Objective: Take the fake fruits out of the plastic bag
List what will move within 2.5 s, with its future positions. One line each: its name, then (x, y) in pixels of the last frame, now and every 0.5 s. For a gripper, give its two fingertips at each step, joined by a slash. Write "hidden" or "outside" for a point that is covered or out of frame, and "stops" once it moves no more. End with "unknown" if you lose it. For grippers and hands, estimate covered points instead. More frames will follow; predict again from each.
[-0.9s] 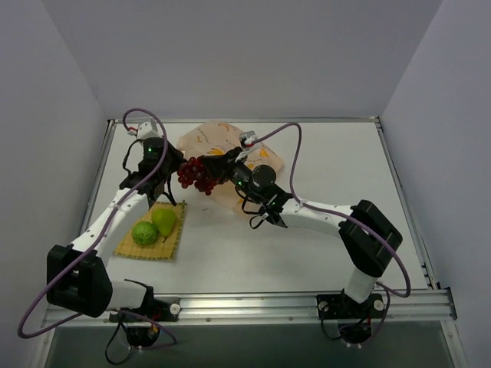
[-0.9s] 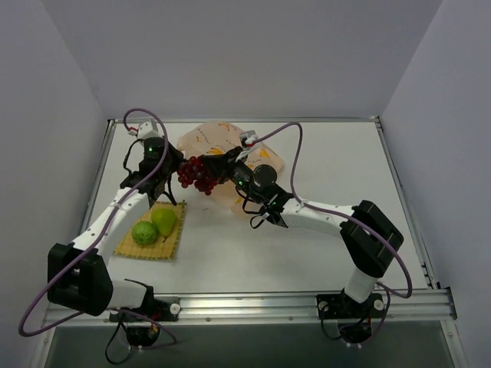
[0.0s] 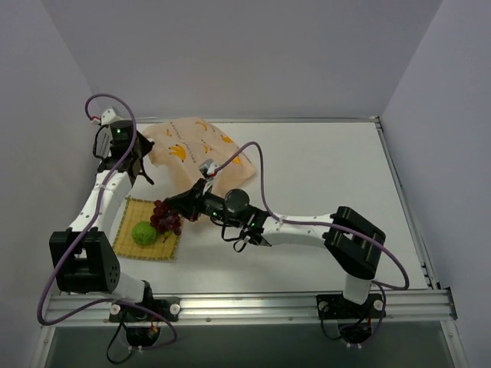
dark red grape bunch: (166, 217) (156, 242) (153, 246) (157, 244) stops
robot's left gripper: (145, 137)/(145, 137) (142, 142)/(142, 142) (140, 138)/(140, 138) (145, 142)/(145, 142) (142, 146)/(142, 146) (125, 159)/(146, 143)
robot's right gripper: (165, 202)/(165, 202) (153, 229)/(153, 229) (156, 230)/(156, 230) (154, 232)/(169, 219) (149, 225)/(167, 207) (186, 216)/(209, 200)

